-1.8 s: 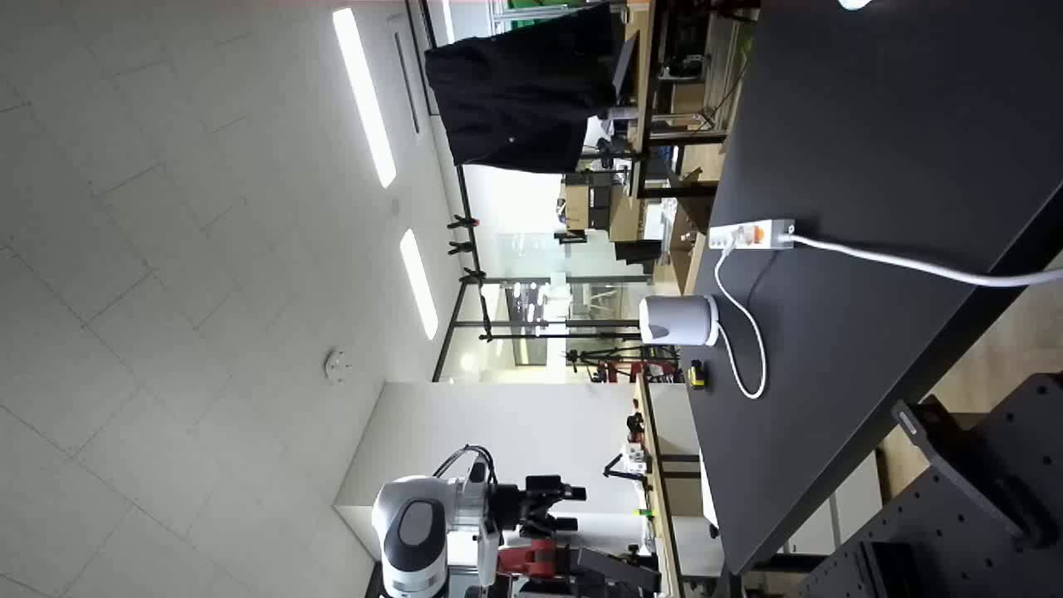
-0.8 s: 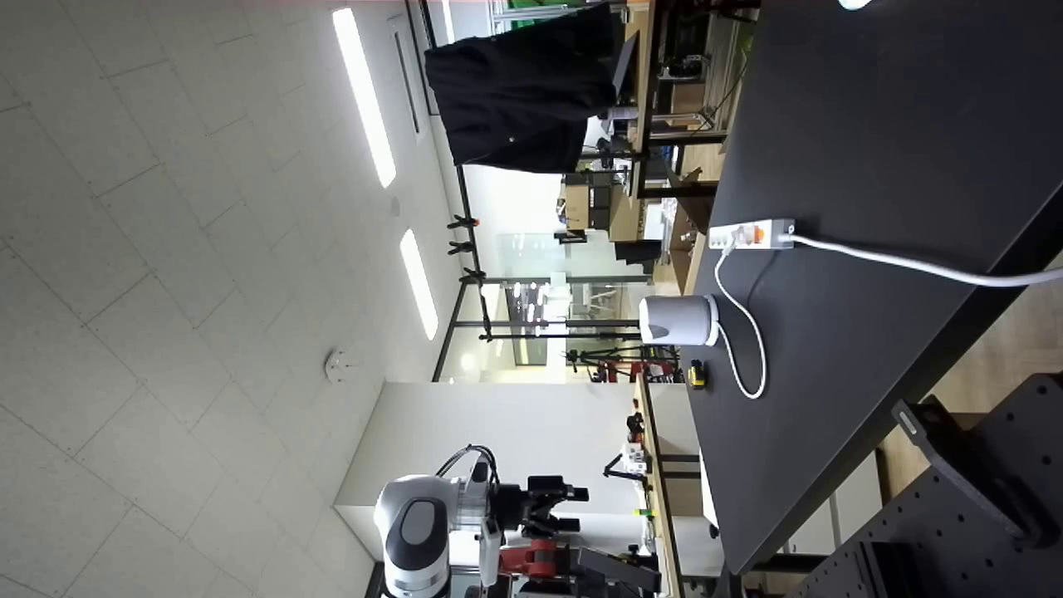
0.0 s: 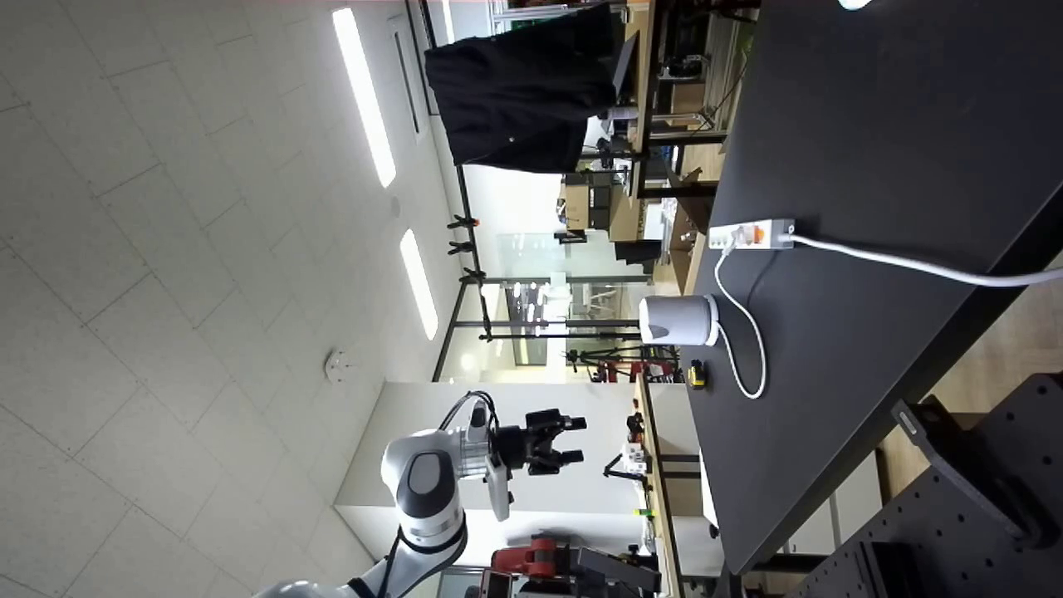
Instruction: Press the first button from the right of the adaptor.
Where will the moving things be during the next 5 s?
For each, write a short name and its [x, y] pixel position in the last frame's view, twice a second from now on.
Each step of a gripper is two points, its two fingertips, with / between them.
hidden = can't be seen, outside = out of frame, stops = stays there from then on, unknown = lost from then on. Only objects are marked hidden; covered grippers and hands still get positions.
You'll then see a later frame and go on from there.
gripper: [584, 424]/[582, 455] [585, 377]/[584, 409] [583, 361]/[582, 392] [583, 361]/[582, 392] [585, 352]/[584, 383] [605, 288]/[605, 312] [628, 263]/[627, 271] [639, 252]/[639, 252] [640, 251]/[640, 252] [652, 251]/[652, 251] [687, 240]/[687, 240]

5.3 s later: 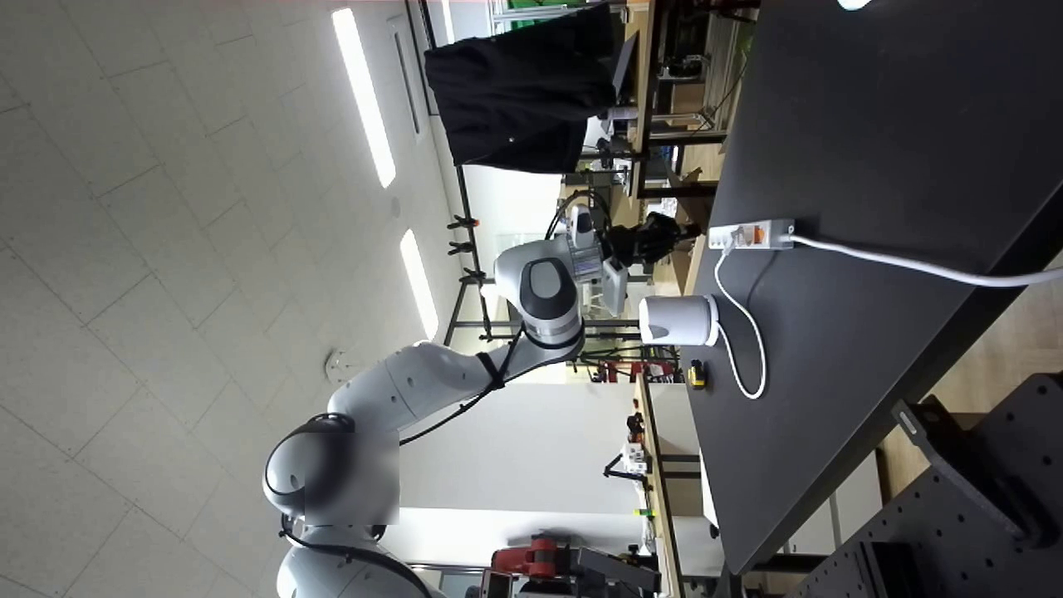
gripper: [699, 228]/[699, 229] [706, 228]/[706, 229] [719, 232]/[719, 233] [743, 235]/[743, 235] [748, 228]/[748, 228] [755, 228]/[755, 229] stops

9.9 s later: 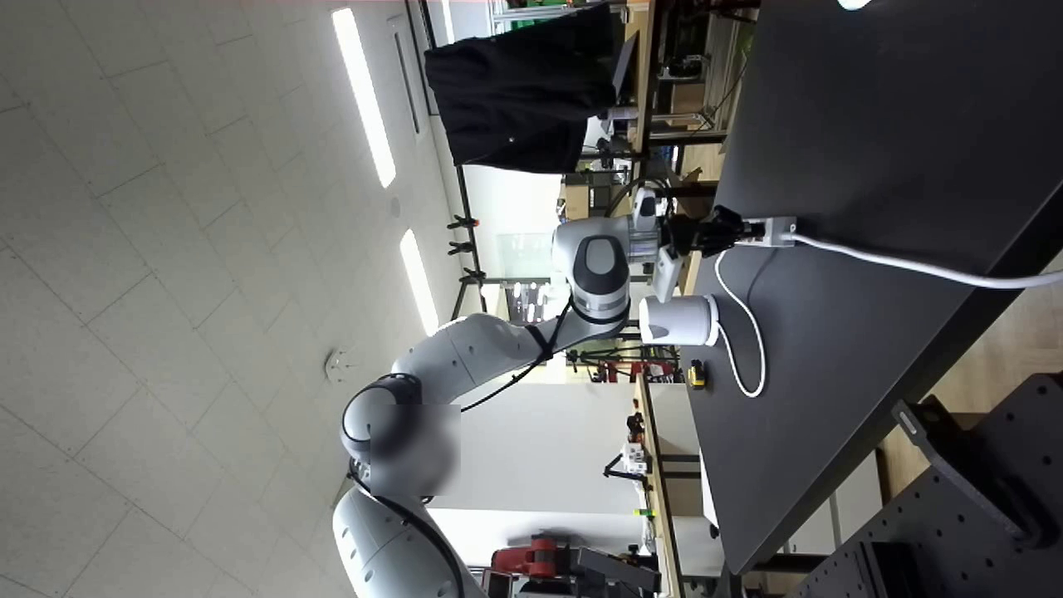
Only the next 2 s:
gripper: [766, 228]/[765, 228] [766, 228]/[766, 228] [766, 227]/[766, 228] [763, 224]/[763, 225] [715, 218]/[714, 221]

